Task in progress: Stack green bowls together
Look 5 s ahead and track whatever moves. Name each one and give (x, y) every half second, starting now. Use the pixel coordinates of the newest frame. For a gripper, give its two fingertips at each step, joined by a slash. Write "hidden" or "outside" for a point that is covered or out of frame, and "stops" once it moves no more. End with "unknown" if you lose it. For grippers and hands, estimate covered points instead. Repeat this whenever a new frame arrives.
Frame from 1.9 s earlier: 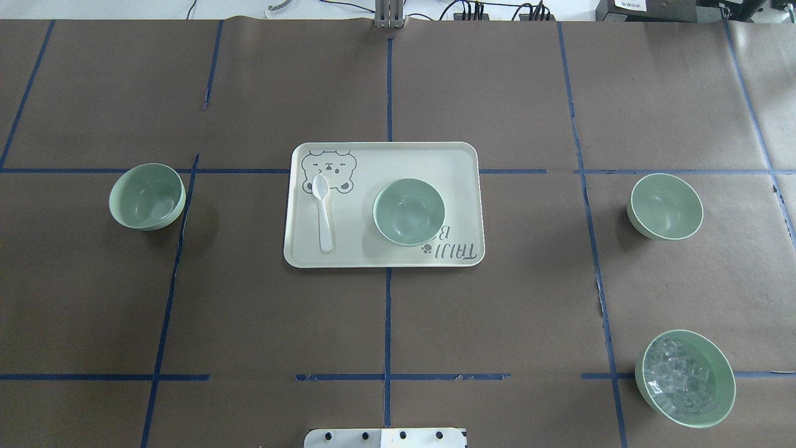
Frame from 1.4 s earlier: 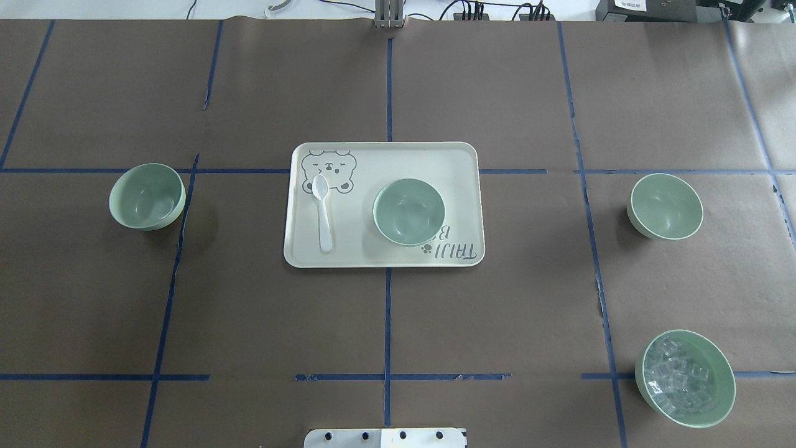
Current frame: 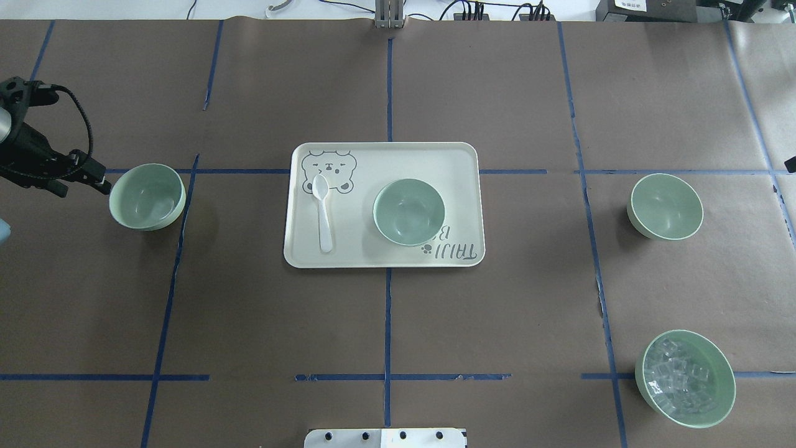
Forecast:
green bowl: (148, 197) (148, 197) (156, 195) (222, 176) (294, 162) (391, 177) (412, 197) (409, 209) stops
robot's left gripper: (64, 192)/(106, 190) (100, 200)/(137, 200) (115, 205)/(131, 205) (150, 183)/(153, 183) (263, 173)/(265, 172) (358, 193)/(360, 192) (376, 206)/(379, 206) (366, 210)/(382, 207) (327, 181)/(375, 171) (306, 170)/(355, 158) (303, 167)/(352, 154)
robot's right gripper: (789, 168)/outside (783, 170)/outside (782, 170)/outside (778, 168)/outside (737, 177)/(779, 173) (715, 187)/(756, 183) (701, 194)/(742, 190) (698, 196)/(739, 191) (686, 203)/(727, 196) (670, 198)/(710, 192) (675, 197)/(684, 196)

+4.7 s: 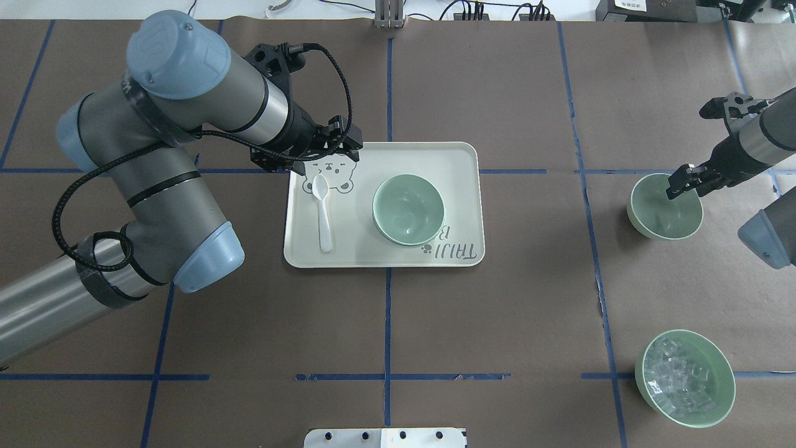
green bowl: (665, 207) (651, 194) (571, 164) (454, 167) (417, 193) (413, 207) stops
robot's left gripper: (306, 169)/(355, 157) (292, 161)/(341, 150) (209, 136)/(259, 133) (164, 136)/(215, 136) (163, 137)/(214, 138) (164, 137)/(215, 138) (160, 138)/(211, 140) (67, 112)/(119, 125) outside outside outside
robot's right gripper: (667, 195)/(703, 192) (676, 195)/(678, 195) (603, 171)/(605, 172) (484, 179)/(486, 180) (447, 207)/(449, 208) (443, 213)/(446, 214) (438, 196)/(474, 206) (534, 133)/(578, 151) (689, 126)/(734, 129) outside outside

